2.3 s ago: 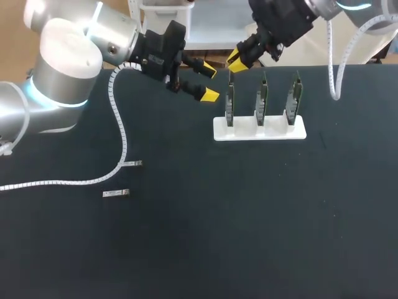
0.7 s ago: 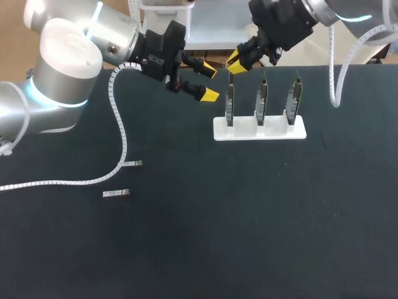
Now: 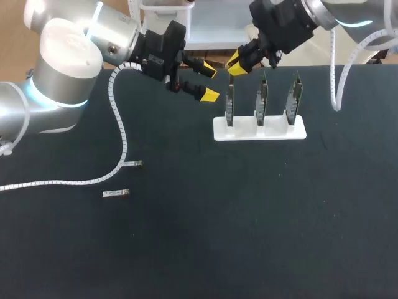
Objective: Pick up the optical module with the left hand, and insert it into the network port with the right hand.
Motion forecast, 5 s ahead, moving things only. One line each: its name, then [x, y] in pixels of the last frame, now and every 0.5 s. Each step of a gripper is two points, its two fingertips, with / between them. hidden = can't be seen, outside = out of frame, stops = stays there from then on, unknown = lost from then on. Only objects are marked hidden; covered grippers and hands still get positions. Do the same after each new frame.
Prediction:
silver optical module: [232, 72] [232, 74] [232, 76] [232, 77] [231, 87] stops
robot's right gripper: [231, 70]/[230, 66] [231, 71]/[230, 67] [231, 74]/[231, 70] [232, 76]/[231, 72] [233, 81]/[232, 61] [243, 77]/[241, 56] [244, 71]/[243, 62] [240, 67]/[240, 67] [231, 70]/[231, 70] [230, 73]/[230, 73] [229, 75]/[229, 75]

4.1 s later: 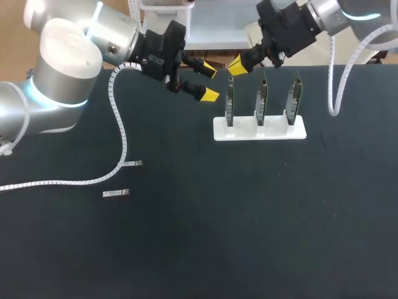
robot's right gripper: [231, 70]/[231, 70] [229, 73]/[229, 73] [229, 75]/[229, 75] [229, 77]/[229, 77] [230, 67]/[230, 67] [257, 60]/[257, 60] [278, 70]/[278, 70] [281, 73]/[281, 73] [281, 73]/[281, 73] [281, 74]/[279, 69] [283, 81]/[278, 63]

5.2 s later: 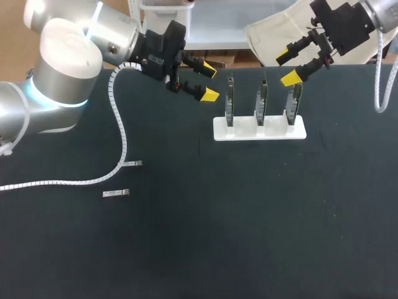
robot's left gripper: [214, 75]/[216, 96] [212, 68]/[211, 94] [181, 74]/[179, 102] [155, 84]/[156, 114] [155, 87]/[155, 118] [146, 113]/[143, 145] [131, 140]/[130, 173] [120, 145]/[120, 177] [122, 148]/[121, 178] stops

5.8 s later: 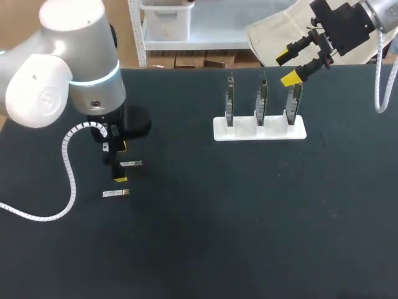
silver optical module: [130, 164] [130, 164] [130, 164] [130, 164] [130, 164] [130, 164] [130, 165] [130, 166] [136, 157] [138, 138] [138, 113]
robot's left gripper: [122, 151]/[122, 179] [123, 153]/[124, 180] [124, 154]/[124, 182] [122, 156]/[122, 183] [121, 156]/[122, 183] [122, 156]/[122, 183] [122, 157]/[123, 183] [120, 167]/[120, 176] [123, 166]/[123, 169] [138, 128]/[139, 132] [129, 112]/[130, 117]

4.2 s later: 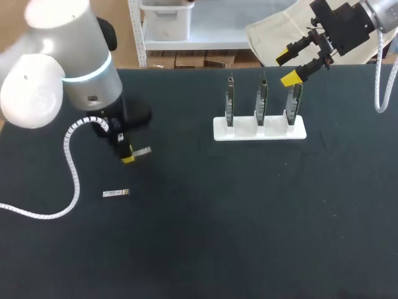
silver optical module: [139, 153] [138, 128] [143, 104] [166, 82] [189, 61] [206, 47] [214, 45] [222, 44] [234, 41] [249, 42] [255, 44]
robot's left gripper: [129, 156]/[129, 160] [134, 112]/[135, 116] [128, 113]/[129, 117] [142, 96]/[143, 101] [173, 60]/[174, 65] [208, 49]/[209, 53] [208, 47]/[209, 52] [219, 47]/[219, 52] [235, 43]/[235, 48] [248, 49]/[248, 53] [256, 51]/[256, 55]

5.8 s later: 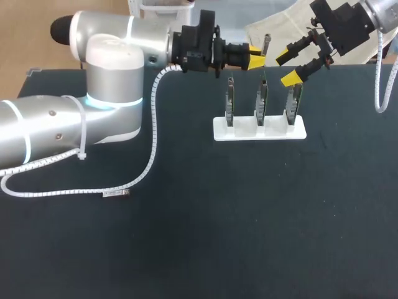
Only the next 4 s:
silver optical module: [265, 48] [267, 50] [268, 52] [270, 54] [269, 55] [268, 58] stops
robot's left gripper: [263, 56]/[264, 60] [264, 60]/[265, 63] [265, 63]/[266, 66] [268, 63]/[269, 66] [267, 65]/[267, 68] [267, 67]/[267, 70] stops

